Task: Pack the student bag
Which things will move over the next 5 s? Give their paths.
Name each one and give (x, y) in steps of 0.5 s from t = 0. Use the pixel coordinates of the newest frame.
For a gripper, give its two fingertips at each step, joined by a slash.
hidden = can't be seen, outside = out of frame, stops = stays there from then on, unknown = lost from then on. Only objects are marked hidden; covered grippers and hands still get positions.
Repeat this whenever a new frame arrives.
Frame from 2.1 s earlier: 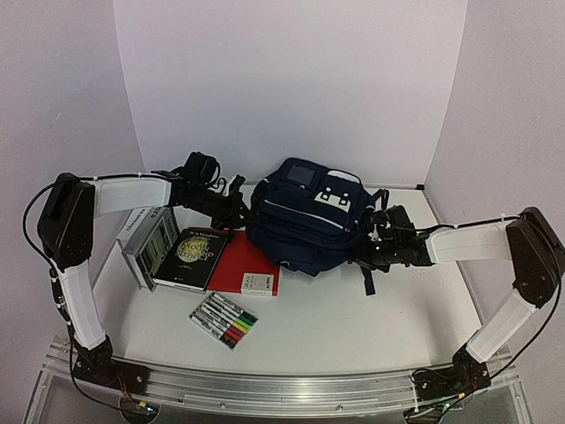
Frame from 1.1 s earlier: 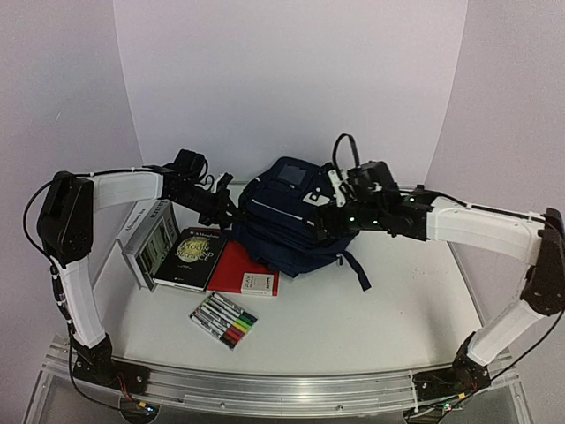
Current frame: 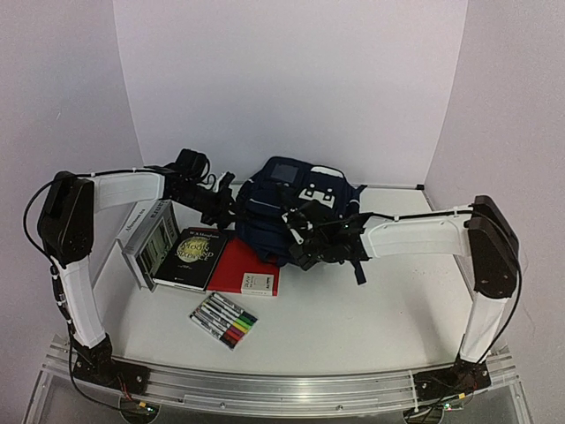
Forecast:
navy blue backpack: (295, 212) (325, 239) (334, 245) (336, 244) (336, 241) (337, 240) (337, 238) (336, 233) (344, 235) (354, 239) (356, 240)
left gripper: (240, 216)/(237, 220) (260, 225)/(256, 229) (260, 218)/(244, 231) (263, 229)/(259, 256) (265, 234)/(260, 258) (270, 247)/(262, 255) (258, 243)/(255, 246) (251, 230)/(248, 234) (252, 218)/(240, 223) (217, 200)/(192, 207) (164, 195)/(136, 203)
right gripper: (290, 251)/(300, 264) (294, 277)/(302, 287) (271, 274)/(280, 286) (284, 288)/(297, 304) (278, 266)/(285, 271) (295, 231)/(300, 238) (333, 219)/(336, 227) (363, 212)/(365, 220) (356, 223)/(358, 231) (351, 235)/(354, 242) (351, 235)/(354, 243)

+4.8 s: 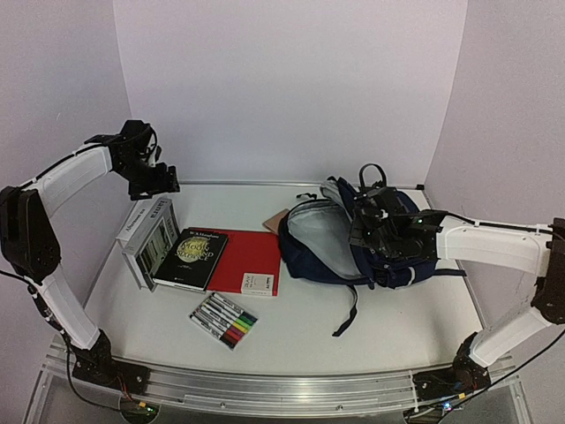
navy blue backpack: (356, 239) (356, 240) (357, 240) (357, 241) (357, 241) (357, 241) (357, 241) (355, 241) (347, 240) (334, 236) (333, 235)
white Afternoon tea book: (144, 239) (144, 239) (144, 239) (142, 238) (142, 237) (144, 236) (142, 234) (141, 219) (147, 164) (219, 177) (264, 198)
left gripper: (179, 190)/(150, 197) (147, 201)/(119, 209) (149, 206)/(122, 213) (148, 209)/(122, 217) (146, 209)/(125, 216) (146, 210)/(128, 216) (145, 214)/(122, 221) (141, 204)/(122, 210) (143, 152)/(128, 161) (210, 163)/(188, 178) (252, 183)/(231, 200)
right gripper: (351, 235)/(354, 243) (351, 236)/(354, 244) (352, 237)/(355, 245) (352, 237)/(355, 245) (352, 238)/(355, 246) (352, 237)/(355, 245) (353, 237)/(356, 245) (355, 233)/(358, 241) (362, 219)/(363, 227) (358, 206)/(359, 214) (353, 201)/(353, 209)

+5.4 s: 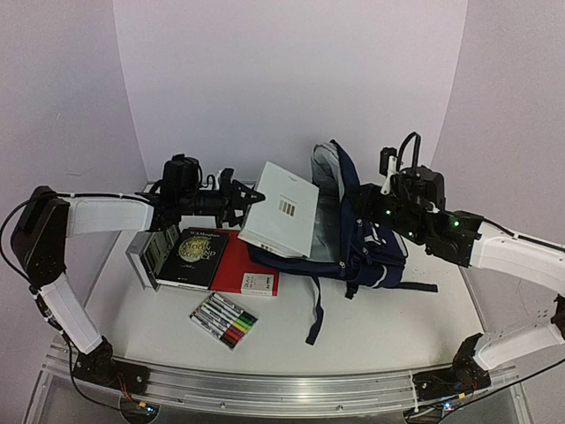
navy blue backpack: (330, 232) (327, 234) (317, 235) (316, 236) (315, 237) (314, 238) (323, 234) stops
white Afternoon tea book: (279, 211) (301, 219) (325, 223) (330, 227) (335, 231) (340, 235) (344, 233) stops
left gripper: (265, 198)/(245, 216) (287, 205)/(269, 225) (310, 212)/(294, 231) (314, 217)/(301, 235) (319, 222)/(308, 240) (323, 226)/(313, 244) (293, 206)/(266, 212) (205, 194)/(172, 199) (169, 207)/(135, 215) (165, 219)/(138, 227) (161, 222)/(141, 227)
right gripper: (351, 197)/(352, 205) (339, 206)/(340, 214) (319, 213)/(320, 221) (319, 214)/(320, 222) (319, 216)/(320, 224) (319, 217)/(320, 225) (339, 214)/(339, 222) stops

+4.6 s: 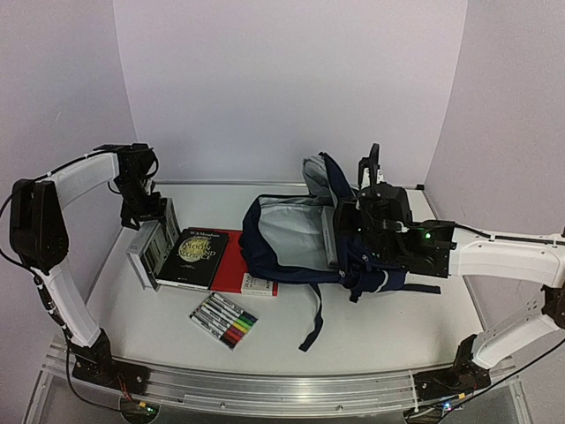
grey ianra book: (154, 244) (152, 243) (149, 238) (182, 206) (254, 203) (284, 224) (293, 230) (305, 232) (304, 236) stops
left gripper: (165, 222)/(139, 229) (160, 221)/(141, 227) (154, 218)/(137, 223) (180, 189)/(159, 199) (244, 185)/(222, 201) (270, 208)/(250, 223) (280, 215)/(260, 229) (297, 219)/(276, 234) (301, 228)/(276, 240) (290, 232)/(267, 241) (284, 237)/(269, 244)
right gripper: (335, 217)/(336, 225) (335, 217)/(336, 225) (335, 217)/(336, 225) (334, 217)/(335, 225) (333, 217)/(334, 225) (332, 216)/(332, 224) (330, 216)/(331, 224) (329, 215)/(330, 223) (326, 215)/(327, 223) stops

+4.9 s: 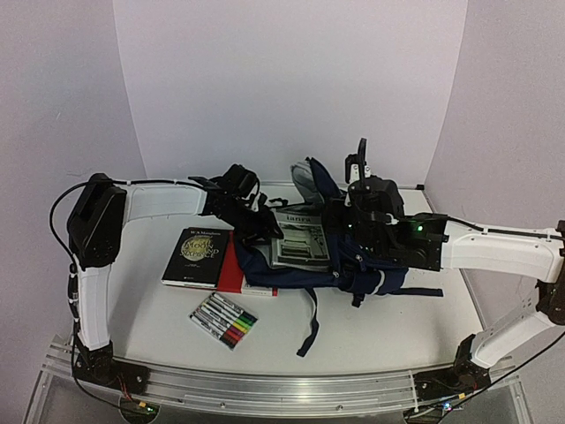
navy blue backpack: (321, 241) (324, 242) (334, 244) (335, 248) (338, 251) stops
grey ianra book: (301, 239) (304, 244) (313, 244) (314, 247) hidden hidden hidden hidden hidden hidden hidden
black Moon and Sixpence book: (197, 258) (197, 258) (197, 258) (197, 258) (197, 258) (197, 258) (195, 256) (193, 254) (191, 252) (191, 250) (192, 246)
left gripper: (283, 237)/(268, 244) (288, 243)/(273, 248) (302, 238)/(284, 247) (231, 209)/(210, 227) (190, 229)/(170, 252) (183, 242)/(164, 263) (180, 246)/(164, 264) (177, 249)/(164, 265) (174, 252)/(165, 265) (174, 248)/(166, 259) (175, 240)/(167, 249)
right gripper: (324, 216)/(325, 223) (326, 217)/(327, 225) (335, 223)/(336, 231) (327, 228)/(329, 236) (262, 225)/(271, 245) (219, 243)/(223, 263) (209, 249)/(211, 267) (205, 251)/(207, 266) (201, 253)/(203, 266) (199, 248)/(203, 260) (198, 239)/(204, 250)

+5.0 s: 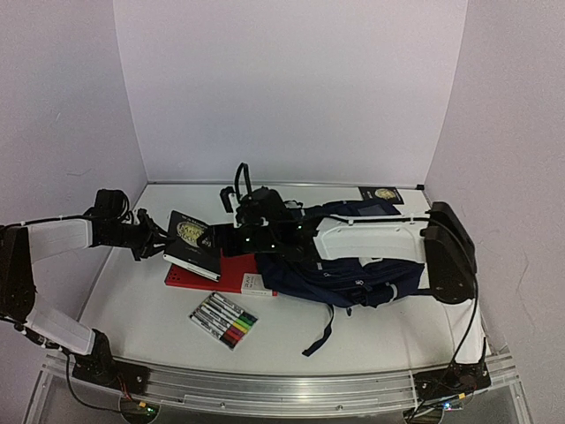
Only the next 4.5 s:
navy blue backpack: (340, 252) (340, 252) (340, 252) (339, 250) (336, 249) (332, 250) stops
black Moon and Sixpence book: (192, 246) (190, 240) (191, 232) (222, 218) (259, 216) (290, 233) (311, 237) (328, 239) (318, 241) (318, 242)
left gripper: (175, 239)/(167, 248) (173, 233)/(164, 241) (172, 224)/(163, 232) (201, 210)/(191, 219) (238, 206)/(227, 216) (274, 220)/(263, 231) (296, 225)/(285, 236) (313, 228)/(302, 238) (305, 223)/(287, 236) (305, 237)/(289, 248)
right gripper: (198, 238)/(204, 249) (243, 236)/(251, 255) (267, 249)/(275, 263) (291, 226)/(296, 236) (305, 207)/(309, 214) stops

